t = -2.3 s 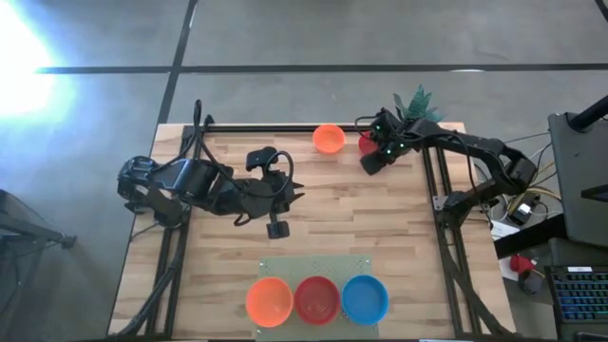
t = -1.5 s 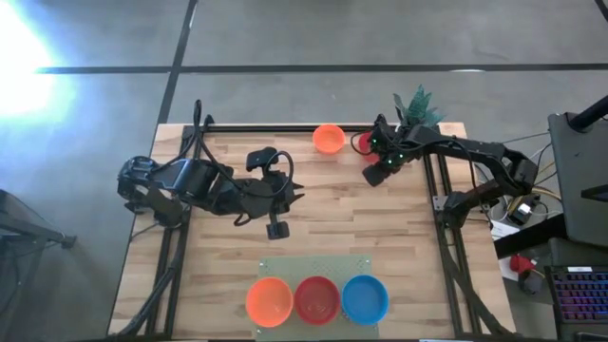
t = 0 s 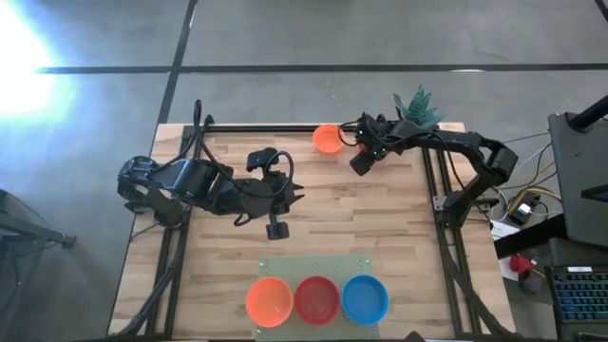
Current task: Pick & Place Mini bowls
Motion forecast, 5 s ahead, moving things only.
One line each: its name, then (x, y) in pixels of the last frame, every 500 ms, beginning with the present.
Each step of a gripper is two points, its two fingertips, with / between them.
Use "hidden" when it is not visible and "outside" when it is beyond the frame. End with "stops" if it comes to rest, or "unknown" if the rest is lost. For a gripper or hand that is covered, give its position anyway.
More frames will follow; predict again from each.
small red bowl: (373, 147) (375, 149) (378, 153) (373, 171) (356, 209) (337, 247) (323, 278) (318, 297) stops
robot's left gripper: (302, 187)/(303, 193) (302, 187)/(303, 193) (302, 187)/(303, 193) (301, 196)/(302, 201) (296, 215)/(296, 221) (290, 226)/(290, 233) (287, 230)/(287, 236) stops
robot's right gripper: (363, 158)/(368, 154) (364, 164)/(368, 160) (366, 159)/(366, 159) (366, 180)/(366, 180) (362, 226)/(362, 226) (346, 271)/(346, 271) (337, 304)/(337, 304) (336, 317)/(336, 317) (333, 318)/(333, 318) (332, 315)/(332, 315) (334, 319)/(328, 312)

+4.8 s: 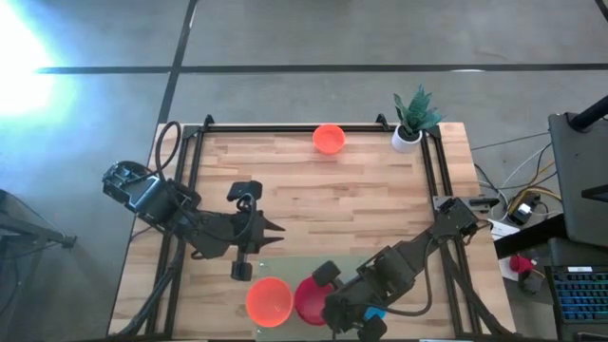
robot's left gripper: (283, 230)/(283, 236) (283, 232)/(283, 238) (283, 232)/(283, 238) (283, 232)/(282, 238) (281, 231)/(281, 237) (282, 224)/(282, 230) (286, 179)/(287, 185) (287, 143)/(289, 147) (293, 135)/(296, 138) (288, 138)/(290, 142) (287, 139)/(289, 142)
robot's right gripper: (333, 316)/(331, 313) (334, 321)/(326, 312) (329, 317)/(329, 317) (329, 316)/(329, 316) (333, 307)/(333, 307) (344, 248)/(344, 248) (343, 185)/(343, 185) (354, 156)/(354, 156) (367, 145)/(367, 145) (367, 154)/(367, 154) (362, 157)/(362, 157)

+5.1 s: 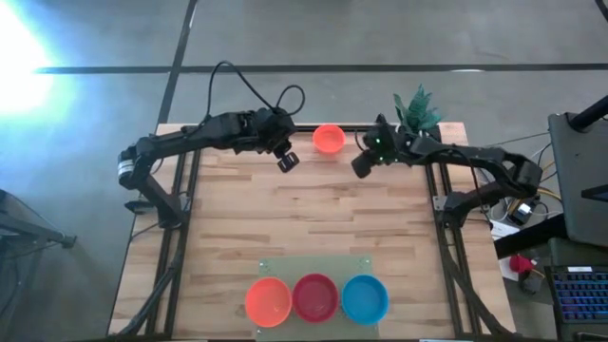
robot's right gripper: (360, 155)/(360, 155) (351, 158)/(351, 158) (350, 154)/(350, 154) (342, 150)/(342, 150) (342, 142)/(342, 142) (335, 146)/(335, 146) (332, 149)/(333, 149) (346, 148)/(346, 148) (348, 148)/(348, 148) (343, 152)/(343, 152) (347, 147)/(347, 147)

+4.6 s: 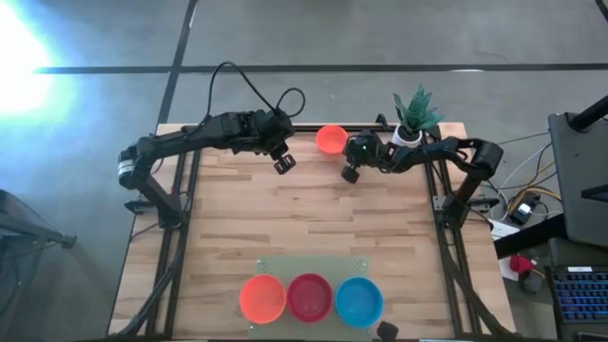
robot's left gripper: (283, 142)/(285, 145) (287, 139)/(290, 142) (305, 142)/(307, 144) (309, 143)/(313, 144) (317, 148)/(321, 148) stops
robot's right gripper: (343, 152)/(343, 152) (349, 148)/(349, 148) (365, 144)/(365, 143) (376, 137)/(376, 137) (376, 140)/(376, 140) stops

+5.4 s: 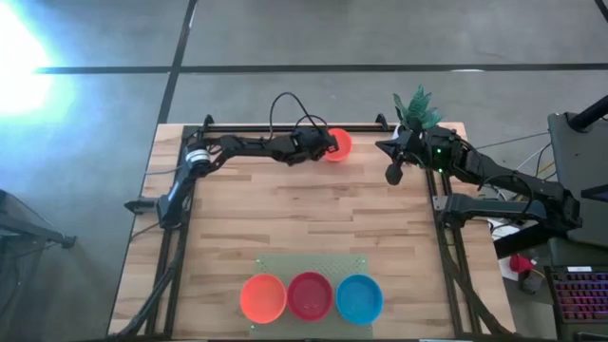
small orange bowl: (335, 144) (331, 145) (295, 143) (278, 182) (262, 222) (246, 261) (255, 283) (261, 294) stops
robot's left gripper: (320, 146)/(320, 146) (314, 141)/(314, 141) (278, 135)/(278, 135) (253, 160)/(253, 160) (238, 193)/(238, 193) (248, 238)/(248, 238) (260, 266)/(260, 266) (266, 271)/(266, 271) (265, 272)/(265, 273) (266, 269)/(264, 275) (273, 233)/(273, 234)
robot's right gripper: (376, 143)/(376, 143) (377, 142)/(377, 142) (380, 141)/(380, 141) (376, 154)/(376, 154) (375, 158)/(375, 157) (375, 174)/(375, 174) (376, 174)/(375, 174) (375, 174)/(375, 174) (376, 174)/(376, 174) (376, 174)/(376, 174) (382, 173)/(382, 173)

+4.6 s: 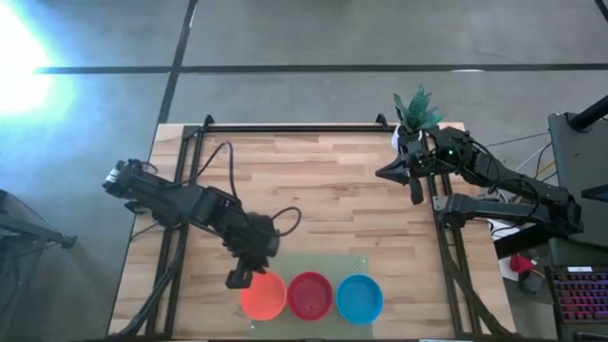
robot's left gripper: (266, 268)/(264, 274) (272, 220)/(272, 220) (251, 164)/(251, 164) (227, 152)/(227, 152) (199, 144)/(199, 144) (173, 138)/(173, 138) (161, 141)/(161, 141) (174, 149)/(174, 149) (198, 161)/(198, 161) (216, 173)/(216, 173) (225, 178)/(225, 178)
robot's right gripper: (376, 174)/(376, 174) (386, 172)/(386, 172) (416, 171)/(416, 171) (438, 174)/(438, 174) (453, 176)/(453, 176) (451, 174)/(451, 174) (452, 174)/(452, 174) (439, 172)/(439, 172) (413, 176)/(413, 176) (400, 179)/(400, 179) (395, 182)/(395, 182)

